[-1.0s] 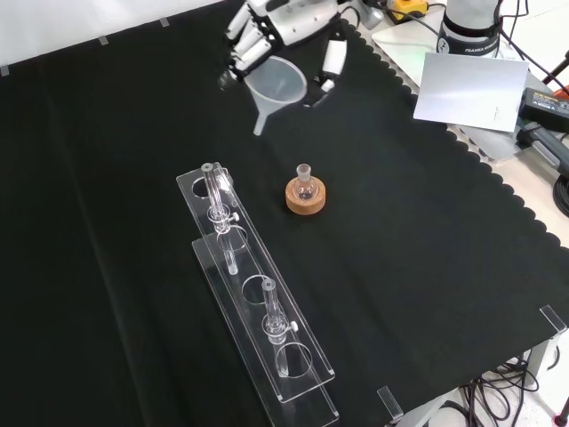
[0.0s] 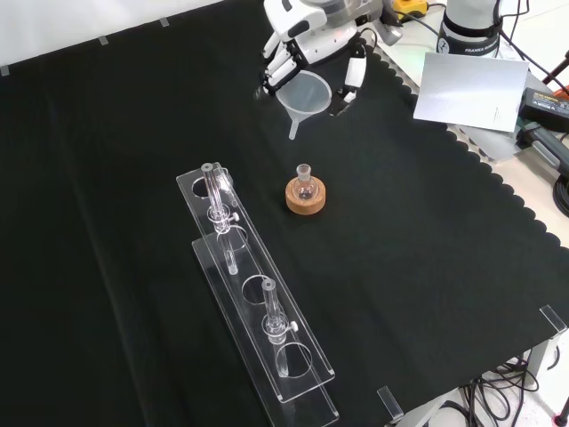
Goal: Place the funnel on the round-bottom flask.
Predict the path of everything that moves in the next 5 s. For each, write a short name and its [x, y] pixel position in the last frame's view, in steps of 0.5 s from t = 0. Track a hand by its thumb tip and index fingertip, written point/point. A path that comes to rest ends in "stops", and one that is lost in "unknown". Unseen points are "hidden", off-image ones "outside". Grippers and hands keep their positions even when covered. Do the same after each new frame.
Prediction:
translucent plastic funnel: [302, 98] [301, 112] [305, 121] [306, 127] [306, 132] [305, 138] [306, 146] [306, 149] stops
white five-fingered robot hand: [333, 114]/[258, 98] [331, 127]/[259, 114] [333, 135]/[263, 124] [335, 141]/[265, 130] [334, 146]/[266, 135] [333, 152]/[265, 142] [333, 159]/[267, 151] [334, 162]/[267, 154] [334, 162]/[266, 155] [334, 164]/[266, 157] [340, 163]/[265, 154]

